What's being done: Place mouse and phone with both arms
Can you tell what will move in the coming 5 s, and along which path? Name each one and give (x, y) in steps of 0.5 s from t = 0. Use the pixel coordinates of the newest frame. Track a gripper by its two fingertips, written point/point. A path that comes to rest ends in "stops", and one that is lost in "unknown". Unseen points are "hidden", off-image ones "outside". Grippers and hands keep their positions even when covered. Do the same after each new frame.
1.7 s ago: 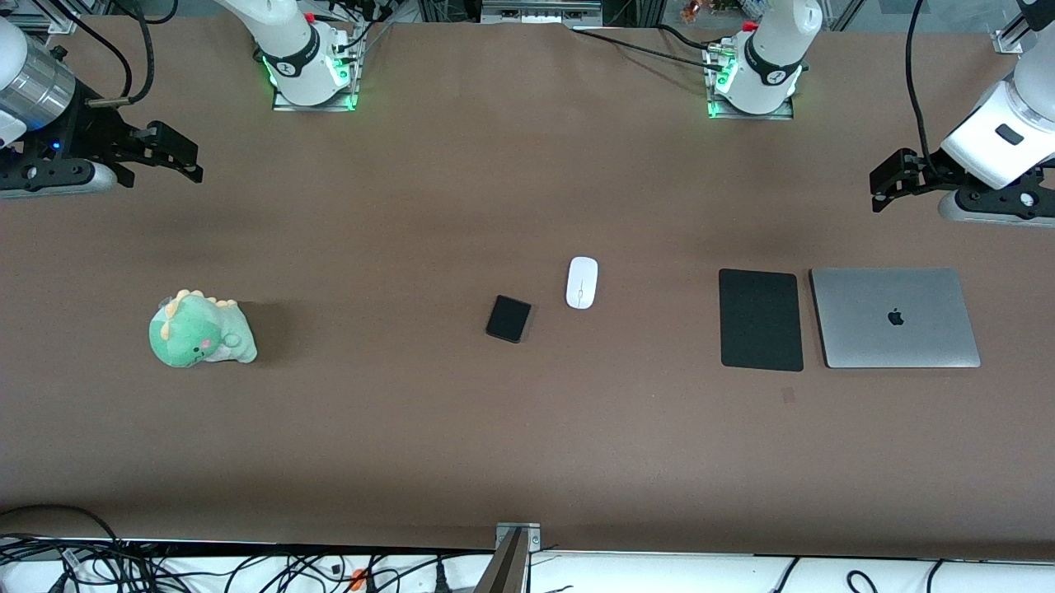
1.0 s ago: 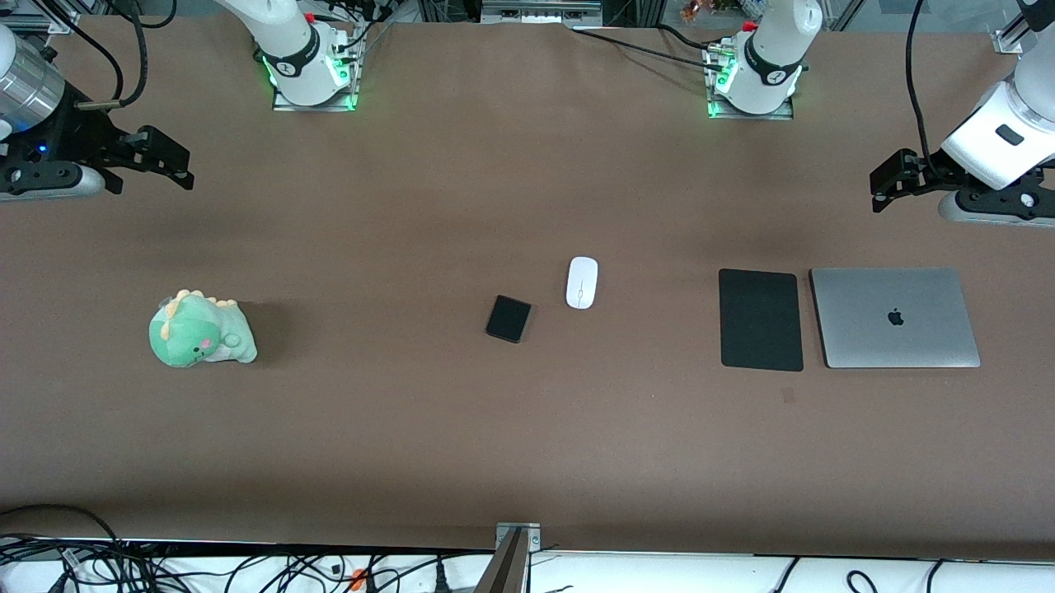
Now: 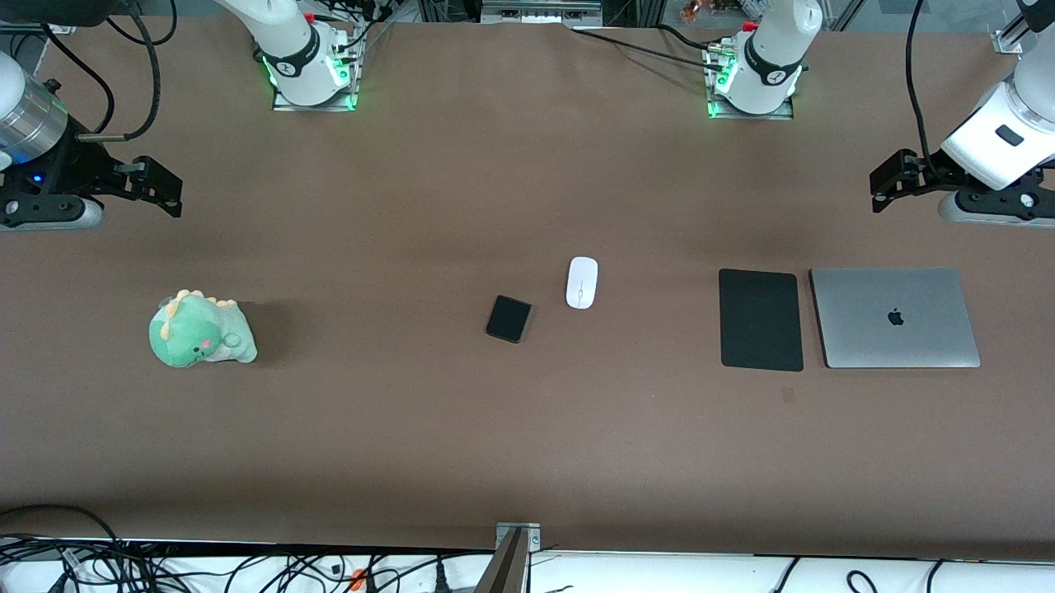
white computer mouse: (582, 282) (582, 282) (582, 282) (582, 282) (582, 282) hidden hidden hidden hidden hidden (748, 324)
robot's left gripper: (877, 206)/(949, 211) (874, 203)/(946, 209) (797, 196)/(859, 210) (670, 267)/(721, 278) (586, 289)/(630, 297) (565, 283)/(606, 290) (563, 278)/(597, 285) (603, 275)/(631, 279) (720, 296)/(751, 299) (737, 322)/(763, 326) (733, 321)/(775, 328)
robot's right gripper: (104, 213)/(175, 211) (106, 215)/(177, 213) (105, 215)/(176, 214) (117, 216)/(188, 212) (111, 223)/(183, 220) (103, 236)/(175, 234) (161, 242)/(227, 236) (197, 249)/(258, 245) (313, 280)/(367, 283) (424, 297)/(469, 309) (477, 303)/(516, 317)

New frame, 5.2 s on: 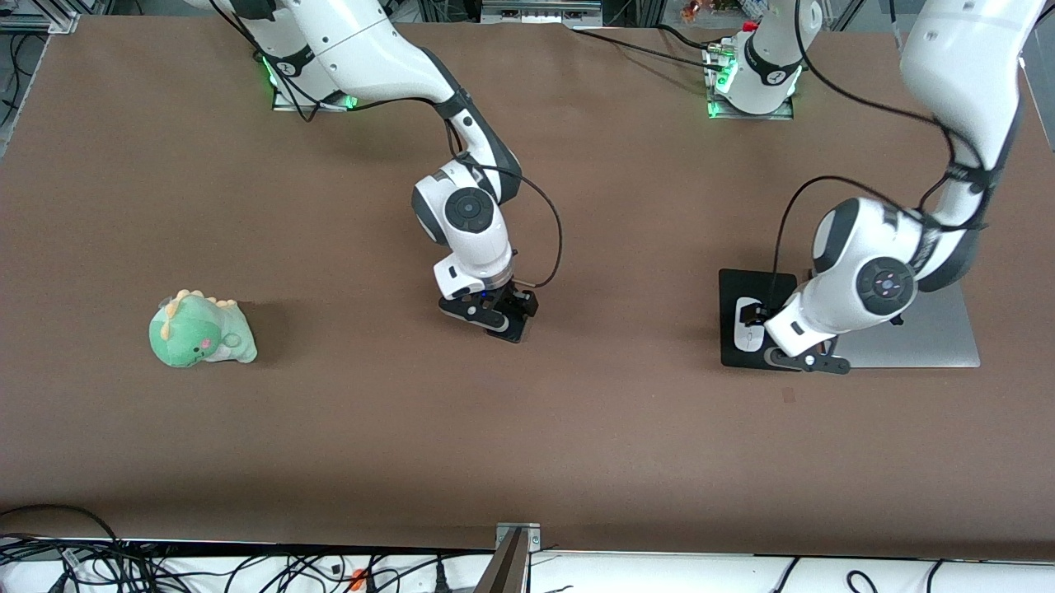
small black folded phone: (508, 318) (508, 318) (508, 318) (473, 337) (393, 358) (341, 363) (318, 359) (308, 357) stops
robot's left gripper: (748, 321)/(794, 328) (831, 283)/(897, 287) (877, 214)/(952, 215) (872, 221)/(943, 221) (888, 190)/(956, 189) (885, 199)/(952, 198) (894, 209)/(965, 207) (898, 214)/(969, 212) (895, 211)/(967, 210) (889, 210)/(961, 210) (878, 209)/(950, 210)
robot's right gripper: (482, 303)/(521, 316) (495, 300)/(533, 311) (500, 303)/(532, 312) (472, 313)/(506, 319) (366, 344)/(404, 343) (306, 344)/(343, 342) (291, 340)/(327, 340) (284, 340)/(327, 341) (249, 322)/(298, 321) (177, 240)/(235, 235) (155, 236)/(216, 230)

